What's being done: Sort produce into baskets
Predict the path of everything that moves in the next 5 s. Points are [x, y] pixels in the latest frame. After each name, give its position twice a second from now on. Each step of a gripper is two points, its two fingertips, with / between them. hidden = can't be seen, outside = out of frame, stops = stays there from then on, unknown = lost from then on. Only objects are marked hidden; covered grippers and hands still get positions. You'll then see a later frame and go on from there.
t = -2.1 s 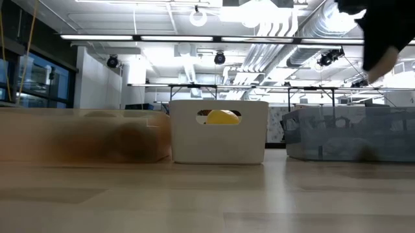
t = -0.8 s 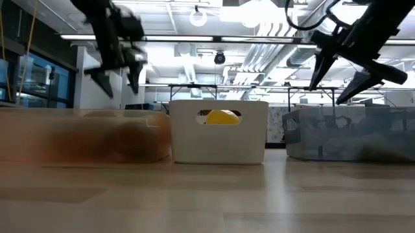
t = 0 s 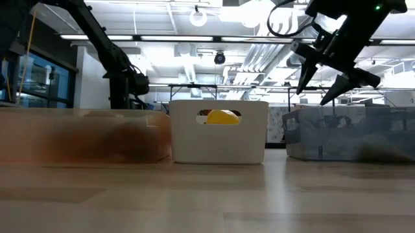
white garlic bulb: hidden hidden hidden [211, 72] [282, 68] [321, 108] [332, 148] stops
robot's left gripper: [111, 138]/[133, 139] [115, 145]/[128, 147] [142, 130]/[142, 130] [223, 69]/[225, 66] [293, 65]/[296, 61] [312, 92]/[321, 82] [256, 71]/[263, 54] [202, 58]/[208, 40] [191, 33]/[195, 14] outside outside
robot's right gripper: [299, 95]/[321, 104] [297, 95]/[320, 105] [298, 96]/[319, 104] [296, 61]/[313, 74] [294, 38]/[307, 54] [287, 27]/[298, 45] [300, 72]/[318, 83] [338, 134]/[358, 128] [345, 142]/[364, 137] [343, 155]/[362, 150] [344, 152]/[345, 151]

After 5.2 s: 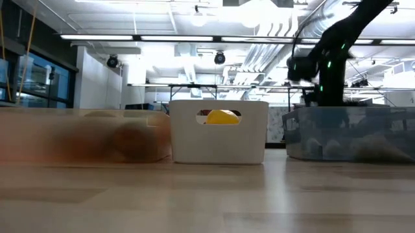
white garlic bulb: [332, 148] [332, 148] [342, 148] [351, 149] [355, 149] [355, 149] [355, 149] [355, 149] [355, 149] [355, 149] [359, 149]
beige potato: hidden [322, 72] [324, 103] [326, 134] [326, 147] [326, 147] [326, 147] [326, 147] [326, 147] [326, 147] [318, 147]
white garlic bulb: hidden hidden hidden hidden hidden hidden hidden [110, 27] [213, 37] [312, 65] [333, 109]
robot's left gripper: outside outside outside outside outside outside outside outside [228, 28]/[229, 23] [326, 70]/[331, 67] [298, 65]/[309, 54]
robot's right gripper: [329, 141]/[331, 141] [316, 76]/[318, 80] [332, 90]/[341, 100] [297, 70]/[307, 85] outside/[270, 22] outside/[272, 13] outside/[273, 15] outside/[277, 3] outside outside outside

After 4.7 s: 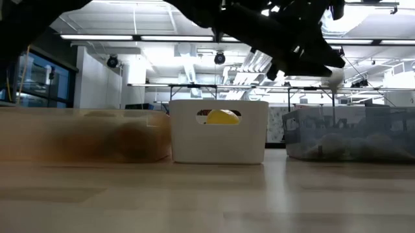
white garlic bulb: [355, 149] [362, 149] stops
beige potato: [326, 147] [312, 147] [307, 148] stops
white garlic bulb: [333, 78] [333, 129] [333, 150] stops
robot's left gripper: [331, 72]/[341, 65] [257, 55]/[264, 46] [160, 23]/[160, 23] [122, 43]/[122, 43] [115, 53]/[115, 53] [115, 55]/[115, 55] [115, 54]/[115, 54] [115, 54]/[115, 54] [115, 55]/[115, 55] [106, 34]/[106, 34] [105, 36]/[105, 36]
robot's right gripper: outside outside outside/[290, 5] outside [309, 27]/[309, 27] [325, 28]/[325, 28] [330, 34]/[330, 34] [330, 63]/[330, 63] [330, 61]/[330, 61] stops

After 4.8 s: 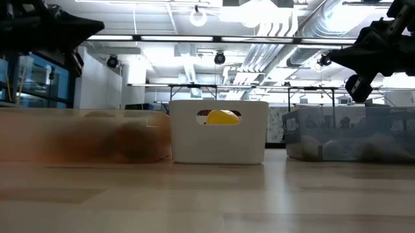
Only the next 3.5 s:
robot's left gripper: [104, 25]/[104, 25] [106, 53]/[106, 53] stops

